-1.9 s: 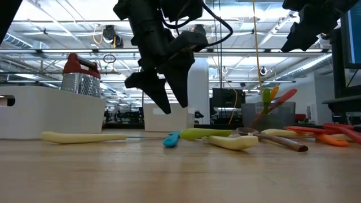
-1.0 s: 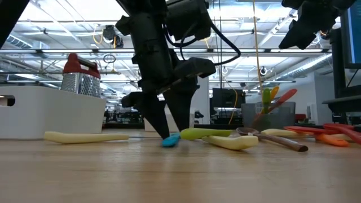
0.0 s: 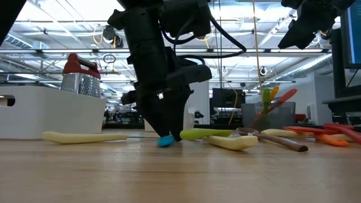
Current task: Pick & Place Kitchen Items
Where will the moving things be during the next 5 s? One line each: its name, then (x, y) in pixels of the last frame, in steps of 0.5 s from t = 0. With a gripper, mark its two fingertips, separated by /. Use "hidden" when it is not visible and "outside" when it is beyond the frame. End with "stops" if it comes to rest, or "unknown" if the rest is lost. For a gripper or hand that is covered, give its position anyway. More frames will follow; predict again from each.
blue silicone spatula: (168, 139) (170, 137) (170, 134) (169, 137) (169, 137) (169, 137) (169, 137) (174, 135) stops
cream-handled long knife: (102, 138) (123, 138) (124, 138) (124, 138) (124, 138) (124, 138) (124, 138) (134, 135) stops
green-handled utensil: (210, 134) (227, 136) stops
cream-handled knife: (227, 142) (243, 145) (244, 145) (245, 145) (245, 145) (245, 145) (245, 145) (240, 143) stops
robot's left gripper: (157, 152)/(167, 154) (162, 152)/(162, 152) (167, 133)/(167, 133) (170, 131)/(170, 132) (169, 130)/(175, 130) (181, 125)/(190, 126) (178, 143)/(185, 148) (181, 144)/(181, 144) (181, 138)/(181, 138) stops

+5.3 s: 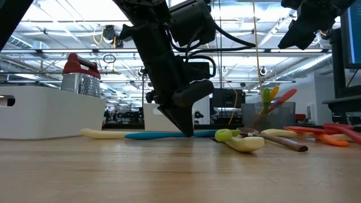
blue silicone spatula: (174, 135) (175, 133) (171, 134) (167, 134) (166, 134) (166, 134) (166, 134) (165, 134) stops
cream-handled long knife: (134, 135) (134, 135) (133, 135) (131, 135) (130, 135) (130, 135) (130, 135) (129, 135) stops
robot's left gripper: (182, 137)/(183, 137) (182, 133)/(183, 133) (182, 130)/(183, 131) (181, 130)/(183, 131) (177, 132)/(180, 134) (175, 132)/(178, 135) (164, 134)/(170, 139) (159, 146)/(163, 149) (163, 147)/(163, 147) (168, 135)/(168, 135) (171, 132)/(171, 132)

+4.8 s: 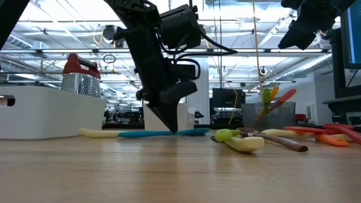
blue silicone spatula: (164, 133) (161, 134) (161, 134) (161, 134) (164, 132) (160, 131) (151, 93) (179, 42) (204, 8) (215, 4) (233, 7)
cream-handled long knife: (128, 134) (125, 134) (125, 134) (125, 134) (125, 134) (125, 134) (121, 134) stops
robot's left gripper: (171, 132)/(171, 132) (174, 124)/(174, 124) (188, 114)/(193, 116) (187, 129)/(198, 134) (190, 149)/(194, 151) (192, 138)/(194, 138) (183, 90)/(183, 90) (212, 22)/(213, 21) outside outside outside
robot's right gripper: (282, 45)/(280, 48) (282, 45)/(280, 48) (281, 45)/(280, 48) (281, 44)/(279, 48) (280, 44)/(279, 47) (279, 42)/(278, 46) (277, 40)/(276, 43) (265, 38)/(264, 41) (257, 3)/(251, 13) outside/(241, 12) (239, 9)/(233, 26)

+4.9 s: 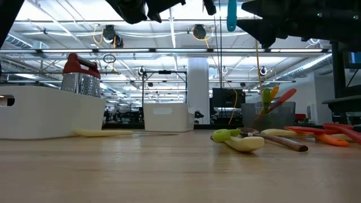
blue silicone spatula: (232, 6) (237, 10) (221, 21) (228, 23) (233, 24) (232, 28) (230, 34) (230, 47) (241, 51) (250, 60) (259, 68)
robot's left gripper: outside outside outside outside outside outside outside (211, 8)/outside (203, 45)/(208, 36) (182, 77)/(187, 78) (180, 64)/(191, 58)
robot's right gripper: (241, 8)/(235, 24) (225, 6)/(220, 24) (228, 24)/(222, 39) (229, 13)/(222, 31) (225, 28)/(220, 41) (222, 36)/(222, 37) (221, 45)/(221, 47) (222, 54)/(222, 55) (234, 47)/(234, 48) (252, 65)/(253, 67) (256, 59)/(256, 60)

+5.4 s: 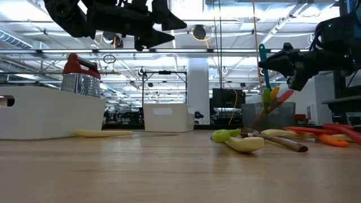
blue silicone spatula: (266, 76) (269, 85) (270, 95) (264, 102) (259, 108) stops
robot's left gripper: (176, 35)/(187, 24) (171, 36)/(183, 25) (171, 35)/(183, 24) (172, 34)/(183, 23) (172, 34)/(183, 23) (174, 36)/(184, 23) (175, 39)/(185, 26) (175, 40)/(185, 31) (175, 41)/(185, 34) stops
robot's right gripper: (258, 64)/(258, 65) (261, 76)/(261, 78) (260, 73)/(263, 80) (258, 69)/(261, 75) (258, 67)/(259, 71) (265, 30)/(265, 30) (267, 14)/(267, 14) (282, 13)/(282, 13) (335, 47)/(335, 47) outside outside

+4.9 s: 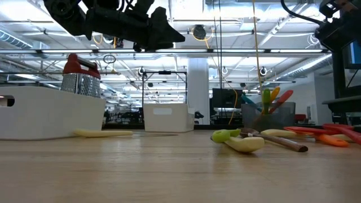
robot's left gripper: (175, 43)/(185, 37) (175, 44)/(185, 39) (175, 44)/(185, 39) (175, 44)/(185, 39) (175, 45)/(185, 39) (175, 45)/(185, 39) (175, 47)/(184, 42) (175, 48)/(184, 45) stops
robot's right gripper: outside (349, 60)/outside (335, 59)/(345, 78) outside (345, 59)/outside (301, 73)/(316, 89) (324, 88)/(345, 97) (340, 116)/outside (343, 124)/outside (341, 130)/outside (340, 130)/outside

